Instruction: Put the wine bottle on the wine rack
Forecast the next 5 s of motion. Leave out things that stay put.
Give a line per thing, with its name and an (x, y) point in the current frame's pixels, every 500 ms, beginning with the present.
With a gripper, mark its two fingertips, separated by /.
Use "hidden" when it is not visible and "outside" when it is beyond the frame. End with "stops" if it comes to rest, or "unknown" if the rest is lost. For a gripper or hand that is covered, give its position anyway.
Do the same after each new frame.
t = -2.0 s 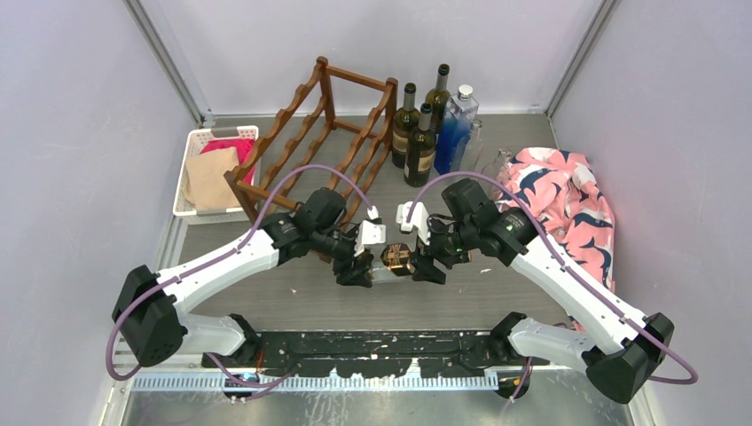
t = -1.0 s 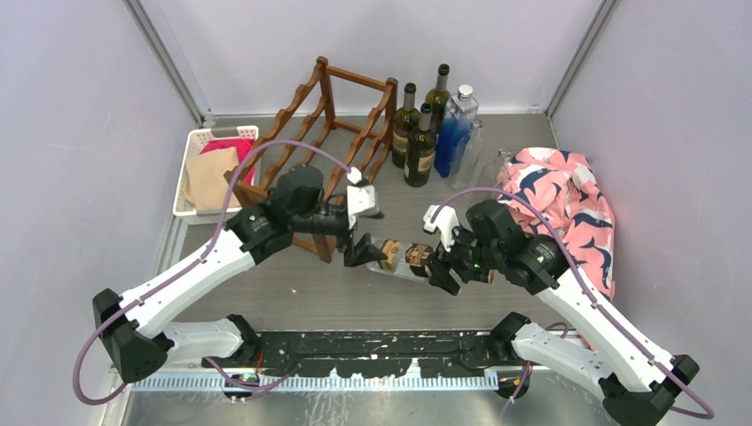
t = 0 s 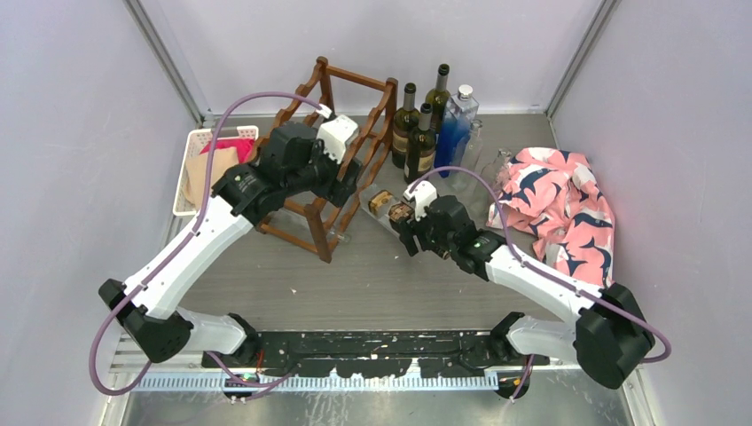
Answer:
clear bottle with gold label: (398, 217) (387, 215) (377, 212) (369, 211) (363, 206) (352, 199) (342, 197) (338, 194) stops
robot's left gripper: (330, 167)/(355, 187) (328, 164)/(351, 181) (321, 166)/(344, 181) (326, 169)/(343, 179) (329, 171)/(335, 174) (337, 175)/(342, 178) (342, 176)/(346, 179) (340, 176)/(345, 179) (336, 175)/(342, 178) (320, 162)/(330, 168) (306, 182)/(317, 188)
robot's right gripper: (402, 237)/(423, 221) (388, 233)/(408, 218) (380, 231)/(399, 214) (372, 228)/(389, 210) (369, 223)/(384, 205) (360, 215)/(373, 197) (352, 211)/(366, 193) (344, 208)/(359, 190) (343, 208)/(357, 190) (343, 210)/(359, 193) (344, 213)/(365, 193)

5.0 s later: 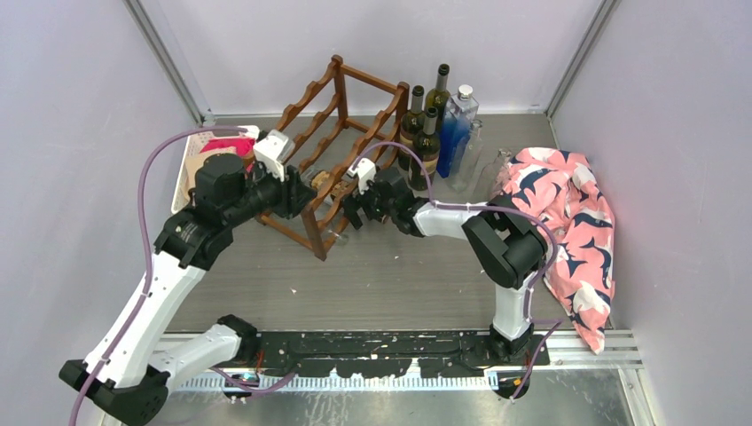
robot's left gripper: (306, 184)/(316, 191) (291, 200)/(309, 210) (293, 213)/(309, 223) (291, 214)/(307, 224) (293, 214)/(309, 224) stops
robot's right gripper: (345, 214)/(366, 193) (344, 205)/(367, 181) (372, 223)/(394, 203) (372, 224)/(385, 212) (371, 218)/(379, 210) (370, 216)/(376, 209) (368, 217)/(375, 210) (367, 217)/(374, 211) (367, 216)/(374, 210) (370, 219)/(376, 212) (373, 222)/(381, 215)

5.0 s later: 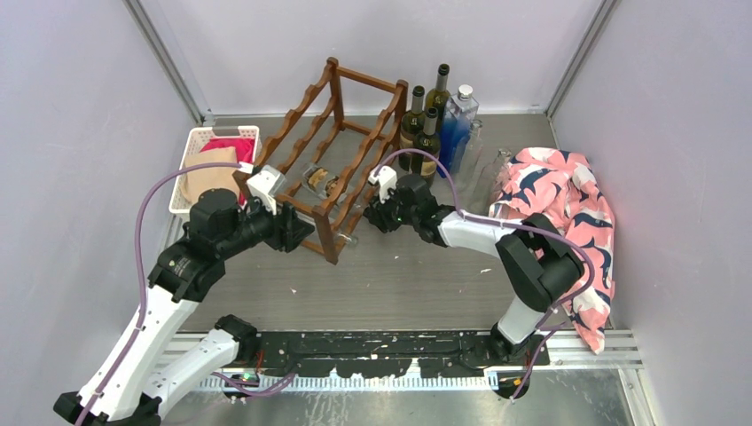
robot's left gripper: (298, 216)/(313, 225) (299, 216)/(314, 226) (299, 216)/(314, 225) (299, 216)/(314, 226) (299, 216)/(314, 226) (299, 216)/(314, 226) (299, 216)/(314, 226) (297, 216)/(312, 226) (296, 213)/(317, 227) (309, 176)/(330, 185) (328, 176)/(350, 186)
robot's right gripper: (373, 221)/(380, 215) (368, 217)/(375, 210) (377, 226)/(384, 218) (377, 223)/(383, 216) (378, 223)/(383, 215) (377, 223)/(382, 214) (378, 230)/(391, 209) (382, 231)/(399, 207) (384, 243)/(403, 220) (389, 243)/(412, 223) (410, 229)/(435, 219)

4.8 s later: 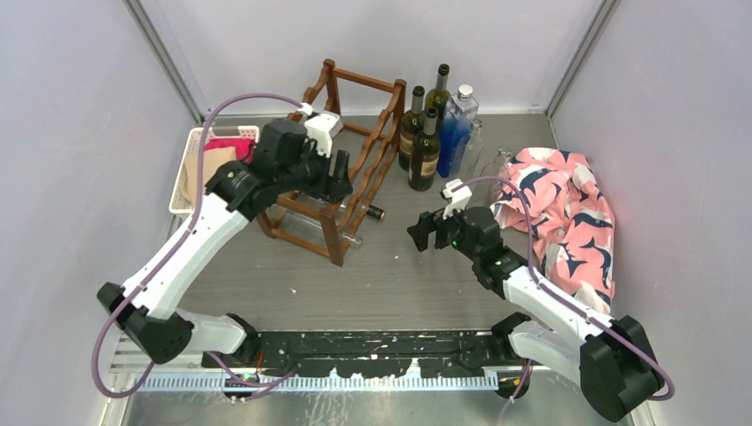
dark green wine bottle: (424, 155) (424, 155) (424, 155) (424, 155) (424, 155) (426, 155) (428, 174) (430, 214) (428, 257) (422, 265) (419, 263)
robot's left gripper: (327, 178)/(350, 187) (323, 172)/(348, 186) (298, 193)/(328, 213) (291, 203)/(320, 222) (296, 209)/(324, 229) (314, 214)/(336, 238) (339, 216)/(350, 244) (398, 267)/(404, 311) (396, 267)/(414, 304) (396, 263)/(420, 295) (401, 267)/(422, 296)
robot's right gripper: (408, 229)/(434, 217) (410, 209)/(437, 198) (412, 143)/(447, 138) (421, 129)/(448, 128) (422, 123)/(442, 121) (427, 119)/(438, 118) (435, 138)/(447, 137) (444, 180)/(456, 177) (445, 224)/(455, 220) (439, 232)/(449, 228) (436, 229)/(445, 225)

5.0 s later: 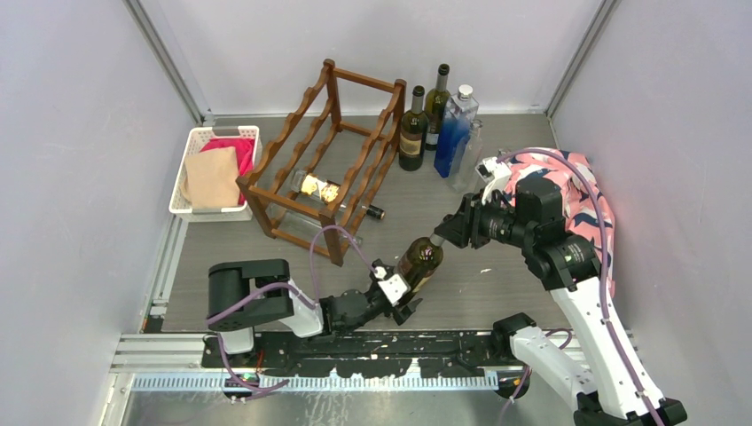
dark green wine bottle: (418, 262) (404, 267) (395, 274) (392, 286) (389, 299) (386, 305) (384, 303) (388, 301) (391, 297) (398, 292) (411, 257)
robot's left gripper: (401, 267)/(422, 295) (387, 270)/(403, 295) (363, 284)/(375, 311) (354, 292)/(363, 320) (347, 297)/(350, 328) (345, 300)/(346, 331) (343, 298)/(344, 329) (346, 295)/(347, 326) (349, 285)/(354, 323) (349, 274)/(357, 315) (332, 258)/(344, 301)
robot's right gripper: (436, 229)/(445, 225) (432, 232)/(446, 226) (427, 234)/(451, 224) (417, 273)/(432, 244) (425, 302)/(433, 265) (418, 311)/(421, 281) (416, 308)/(416, 294) (419, 307)/(419, 294) (422, 305)/(424, 293) (431, 304)/(433, 291) (447, 279)/(454, 269)

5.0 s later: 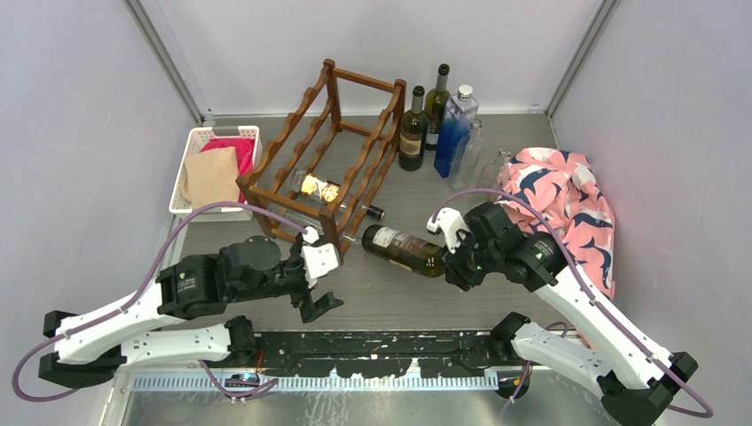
dark green wine bottle: (412, 254) (429, 223) (418, 202) (409, 198) (403, 195) (396, 191) (383, 182) (370, 174) (359, 166) (351, 160) (348, 164)
robot's left gripper: (332, 257)/(344, 301) (323, 233)/(342, 276) (314, 225)/(337, 266) (310, 227)/(334, 268) (310, 227)/(334, 268) (311, 226)/(334, 267) (314, 214)/(338, 255) (316, 198)/(343, 239) (318, 193)/(345, 231) stops
robot's right gripper: (448, 278)/(455, 268) (456, 254)/(466, 246) (440, 232)/(451, 227) (430, 229)/(440, 224) (423, 224)/(432, 219) (415, 215)/(423, 209) (406, 205)/(413, 198) (396, 197)/(402, 189) (389, 192)/(394, 184) (381, 185)/(385, 176) (380, 186)/(384, 178)

